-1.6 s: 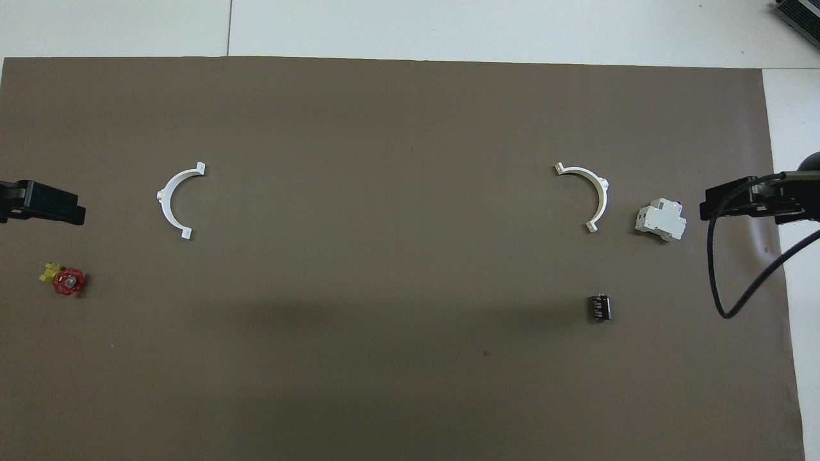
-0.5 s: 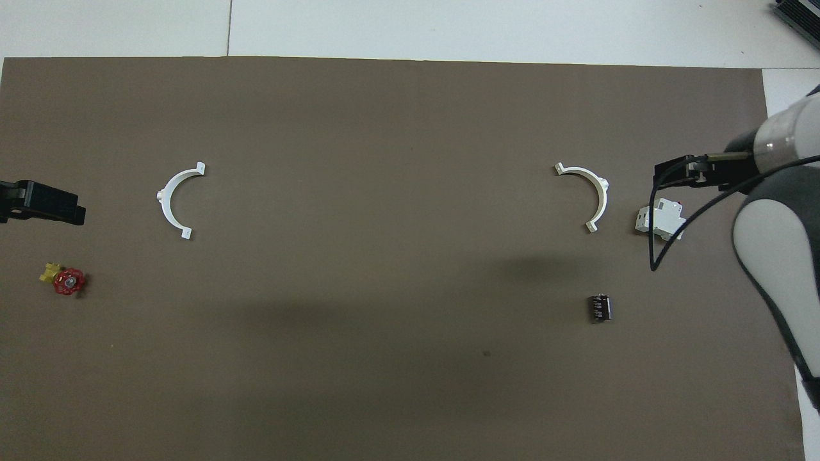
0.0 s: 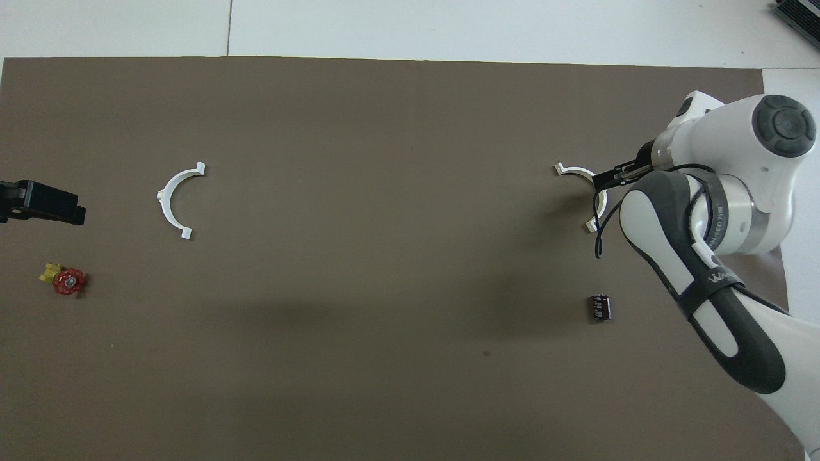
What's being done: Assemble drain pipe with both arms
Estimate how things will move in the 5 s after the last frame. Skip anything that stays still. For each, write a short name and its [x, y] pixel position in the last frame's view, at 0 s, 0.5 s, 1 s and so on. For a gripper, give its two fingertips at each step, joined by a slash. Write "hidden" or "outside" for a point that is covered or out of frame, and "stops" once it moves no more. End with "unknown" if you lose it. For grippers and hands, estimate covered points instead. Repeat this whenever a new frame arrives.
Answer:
white half-ring pipe clamp: [584, 196] [584, 196] [584, 194] [563, 188] [486, 195] [429, 220] [409, 231] [407, 238] stops
white half-ring pipe clamp: [179, 200] [179, 200] [179, 200] [179, 200] [179, 200] [179, 200] [179, 200] [180, 196] [187, 187] [197, 175] [268, 184]
robot's left gripper: [75, 215]/[2, 214] [75, 215]/[2, 214] [83, 216]/[10, 214] [95, 216]/[27, 215] [142, 208]/[89, 207] [173, 198]/[129, 198] [180, 189]/[141, 191] [178, 189]/[146, 190] [166, 188]/[156, 188] [180, 171]/[170, 170] [255, 178]/[244, 177]
robot's right gripper: [645, 166]/[600, 181] [626, 173]/[591, 192] [610, 174]/[593, 183] [593, 172]/[584, 176] [505, 190]/[496, 191] [444, 217]/[434, 219] [429, 225]/[420, 227] [425, 233]/[416, 235] [425, 236]/[406, 241] [481, 194]/[432, 196] [607, 157]/[551, 152]

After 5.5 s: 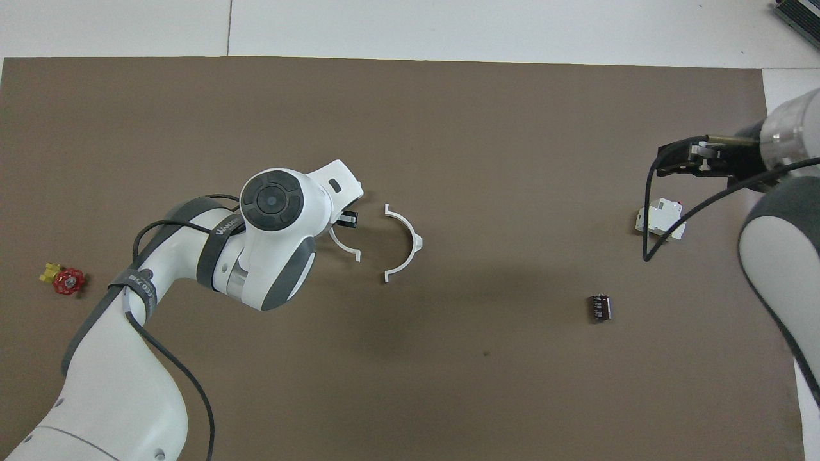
white half-ring pipe clamp: [342, 222] [354, 237] [362, 240] stops
robot's left gripper: [333, 216]/[323, 214] [349, 235]/[339, 233] [352, 232]/[343, 230] [356, 236]/[346, 235] [358, 234]/[348, 233] [358, 235]/[349, 233] [359, 235]/[349, 233] [359, 235]/[349, 233] [371, 240]/[342, 236] [372, 234]/[327, 228] [290, 220]/[238, 213]
robot's right gripper: [734, 181]/[667, 170] [790, 216]/[714, 207] [784, 220]/[709, 212] stops

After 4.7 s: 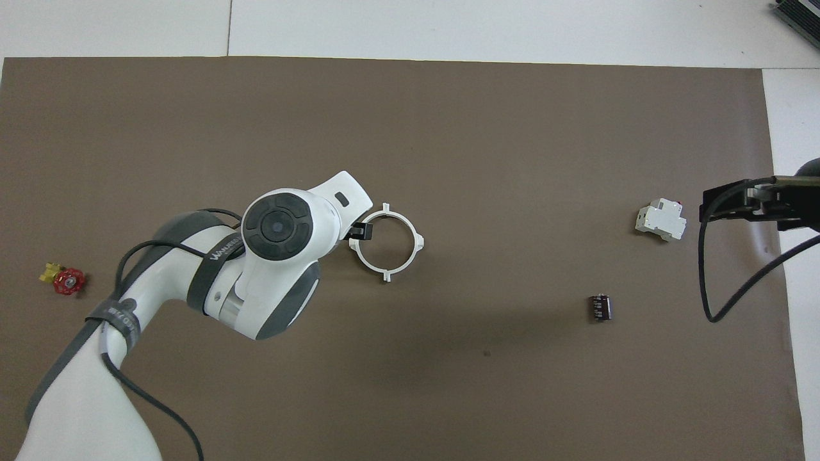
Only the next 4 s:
robot's left gripper: [353, 227]/[305, 223] [245, 219]/[192, 210] [155, 215]/[94, 203] [110, 203]/[39, 191] [98, 207]/[24, 194] [98, 213]/[25, 200] [97, 216]/[23, 203] [86, 223]/[11, 211] [93, 224]/[18, 211]

